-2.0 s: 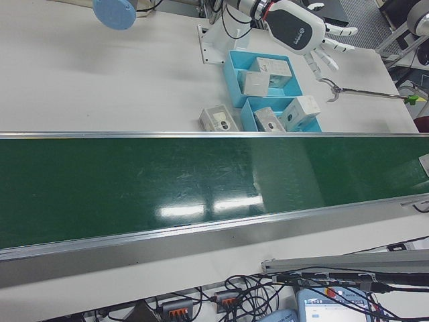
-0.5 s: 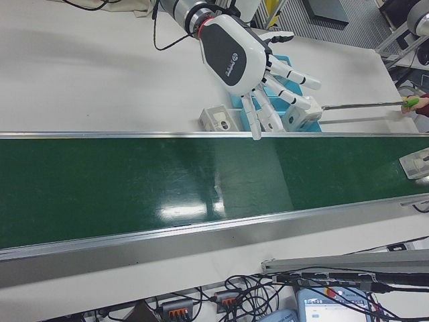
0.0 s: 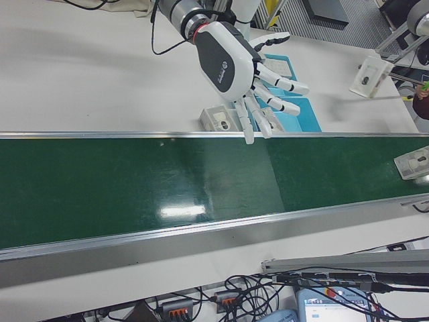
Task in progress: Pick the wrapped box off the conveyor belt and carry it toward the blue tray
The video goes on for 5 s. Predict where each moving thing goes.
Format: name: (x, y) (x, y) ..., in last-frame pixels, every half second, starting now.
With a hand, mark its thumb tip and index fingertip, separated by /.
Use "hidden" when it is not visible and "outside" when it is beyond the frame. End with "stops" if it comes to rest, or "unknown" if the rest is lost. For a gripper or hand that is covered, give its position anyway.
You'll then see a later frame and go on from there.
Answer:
plastic-wrapped box: (417, 162) (412, 162) (407, 161) (402, 161) (398, 161) (393, 162) (387, 162) (379, 162) (371, 163) (363, 163) (354, 163)
small white box: hidden hidden hidden (249, 64) (314, 88) (379, 112) (419, 129) (420, 131) hidden hidden hidden
small white box: (271, 72) (271, 72) (271, 72) (271, 72) (271, 72) (271, 72) (271, 72) (287, 71) (328, 70) (369, 68) (389, 78)
reacher tool with green handle: (401, 78) (373, 77) (346, 76) (318, 75) (351, 73) (384, 71) (386, 70) (367, 69) (386, 69) (406, 70) (412, 71)
white robot hand: (290, 35)/(309, 90) (292, 48)/(311, 107) (295, 60)/(313, 124) (298, 73)/(314, 141) (291, 76)/(305, 144) (284, 79)/(295, 148) (281, 81)/(291, 149) (282, 79)/(293, 143) (280, 72)/(292, 136) (278, 65)/(291, 128) (274, 64)/(286, 126)
human hand on the left: (422, 86)/(418, 97) (407, 85)/(403, 98) (392, 85)/(387, 98) (377, 85)/(372, 99) outside outside outside (419, 70)/(414, 80) outside outside outside

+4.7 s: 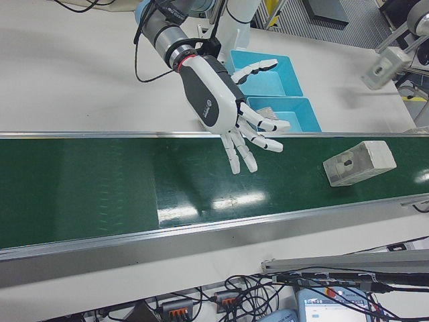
plastic-wrapped box: (359, 163) (350, 163) (340, 164) (330, 164) (319, 165) (307, 165) (295, 166) (284, 165) (276, 163) (273, 159) (294, 124)
small white box: (385, 68) (391, 84) (397, 101) (402, 114) (404, 115) (405, 116) (406, 117) (406, 118) (408, 127) (414, 131) (416, 131)
small white box: (269, 122) (269, 122) (269, 122) (270, 122) (276, 120) (281, 119) (285, 117) (294, 114) (331, 102) (386, 114) (400, 116)
reacher tool with green handle: (414, 70) (411, 72) (408, 75) (403, 78) (389, 85) (376, 92) (365, 98) (367, 98) (385, 89) (411, 99) (393, 101)
white robot hand: (278, 62)/(290, 125) (272, 64)/(283, 127) (266, 66)/(276, 129) (262, 70)/(270, 132) (260, 81)/(268, 142) (259, 92)/(266, 152) (260, 107)/(266, 167) (269, 132)/(274, 192) (276, 133)/(282, 191) (278, 136)/(284, 182) (300, 101)/(305, 147)
human hand on the right: outside outside outside (417, 109)/(407, 112) (419, 110)/(409, 112) (421, 110)/(412, 112) (423, 111)/(414, 111) (423, 112)/(415, 113) (425, 118)/(418, 119) outside outside

